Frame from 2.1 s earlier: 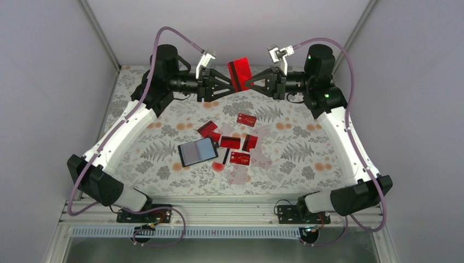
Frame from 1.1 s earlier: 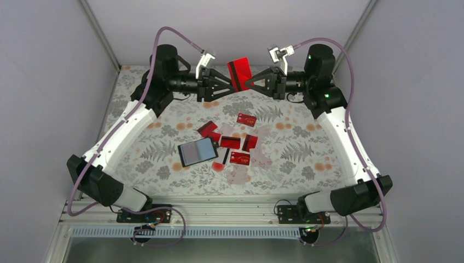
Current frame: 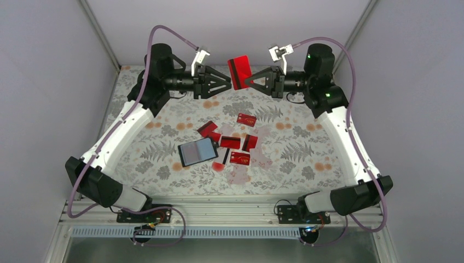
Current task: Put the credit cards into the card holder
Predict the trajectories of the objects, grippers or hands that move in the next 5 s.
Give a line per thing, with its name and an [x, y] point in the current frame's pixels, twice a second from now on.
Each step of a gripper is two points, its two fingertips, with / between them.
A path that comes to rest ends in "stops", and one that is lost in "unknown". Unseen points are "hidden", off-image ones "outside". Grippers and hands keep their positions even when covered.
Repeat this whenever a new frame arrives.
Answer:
red card with black stripe: [240, 73] [239, 72] [239, 73] [247, 95] [268, 140] stops
robot's left gripper: [230, 80]/[231, 86] [236, 87]/[236, 89] [235, 86]/[235, 87] [239, 84]/[240, 86] [236, 99]/[237, 100] [209, 108]/[227, 116] [201, 118]/[221, 125] [199, 120]/[219, 128] stops
robot's right gripper: [245, 81]/[245, 81] [244, 82]/[244, 81] [243, 83]/[243, 80] [242, 83]/[248, 79] [244, 99]/[255, 98] [249, 140]/[270, 144] [246, 155]/[268, 155] [250, 156]/[266, 155] [252, 157]/[264, 156] [250, 152]/[261, 151] [247, 143]/[257, 143]

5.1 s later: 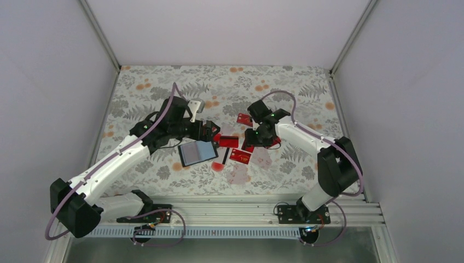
pale floral card: [258, 152] [258, 152] [258, 152] [258, 152] [258, 152] [258, 152] [259, 152] [259, 150] [256, 142] [247, 128] [239, 120]
robot's left gripper: [200, 124]/[219, 129] [199, 126]/[218, 131] [198, 127]/[217, 132] [200, 127]/[219, 132] [201, 127]/[220, 131] [200, 126]/[219, 130] [200, 126]/[219, 131] [200, 125]/[219, 130] [201, 128]/[220, 132] [210, 129]/[227, 132] [226, 121]/[237, 122]
robot's right gripper: [246, 144]/[257, 144] [254, 156]/[272, 154] [257, 155]/[268, 154] [257, 149]/[267, 149] [254, 151]/[272, 150] [254, 152]/[270, 151] [255, 151]/[267, 151] [255, 150]/[267, 149] [251, 137]/[263, 136] [240, 112]/[252, 115] [235, 109]/[245, 113]

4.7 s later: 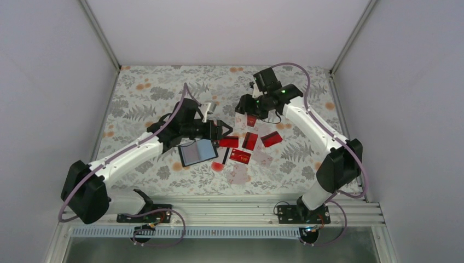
pale floral card: [241, 121] [238, 119] [237, 118] [236, 118] [217, 123] [193, 148] stops
robot's left gripper: [218, 128]/[232, 130] [230, 118]/[239, 118] [234, 114]/[239, 114] [236, 113]/[237, 113] [214, 124]/[215, 124] [192, 147]/[192, 147] [191, 148]/[192, 148] [192, 149]/[192, 149] stops
robot's right gripper: [236, 110]/[247, 113] [234, 107]/[244, 112] [233, 106]/[244, 110] [232, 106]/[244, 110] [230, 103]/[247, 109] [219, 128]/[231, 131] [218, 140]/[226, 141] [215, 144]/[223, 145] [214, 147]/[222, 148] stops

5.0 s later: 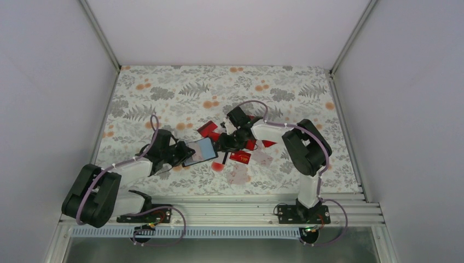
robot's right gripper: [215, 150]/[222, 151] [214, 151]/[221, 151] [214, 150]/[222, 150] [208, 146]/[214, 146] [209, 154]/[213, 153] stops

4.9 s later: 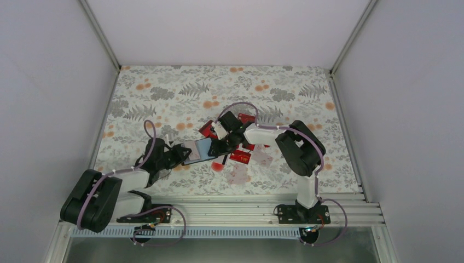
pale floral card: [192, 150] [191, 150] [191, 146] [192, 147] [192, 148] [193, 150] [194, 150] [197, 150] [200, 149] [201, 148] [206, 148]
robot's left gripper: [190, 150]/[190, 150] [190, 149]/[190, 149] [190, 145]/[190, 145] [190, 146]/[190, 146] [191, 148]/[191, 147] [192, 149]/[192, 149] [194, 151]/[194, 151] [196, 152]/[197, 152] [200, 150]/[200, 150] [203, 149]/[204, 148] [204, 146]/[210, 144]
robot's right gripper: [210, 156]/[214, 155] [210, 156]/[214, 155] [210, 156]/[214, 155] [210, 156]/[214, 155] [210, 156]/[214, 155] [210, 156]/[214, 155] [211, 157]/[214, 156] [211, 157]/[214, 156] [211, 157]/[214, 156] [209, 155]/[216, 154] [219, 149]/[230, 148]

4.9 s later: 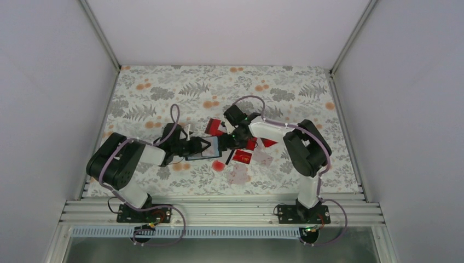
pale floral card: [207, 148] [205, 150] [201, 151] [197, 152] [195, 152] [194, 152] [193, 153] [193, 152] [196, 151] stops
black card holder: [203, 148] [202, 148] [198, 149] [193, 150] stops
robot's left gripper: [204, 146]/[210, 144] [203, 143]/[211, 141] [194, 143]/[211, 140] [192, 145]/[206, 143] [187, 144]/[201, 143] [186, 148]/[196, 147] [188, 149]/[197, 148] [191, 148]/[198, 147] [194, 149]/[204, 145] [191, 149]/[205, 143] [172, 148]/[190, 142]
robot's right gripper: [219, 149]/[230, 148] [216, 149]/[224, 149] [215, 149]/[221, 149] [214, 149]/[219, 149] [214, 149]/[219, 149] [209, 144]/[214, 144] [206, 150]/[211, 150] [205, 150]/[209, 150] [205, 150]/[209, 150] [205, 150]/[210, 150] [207, 147]/[218, 145]

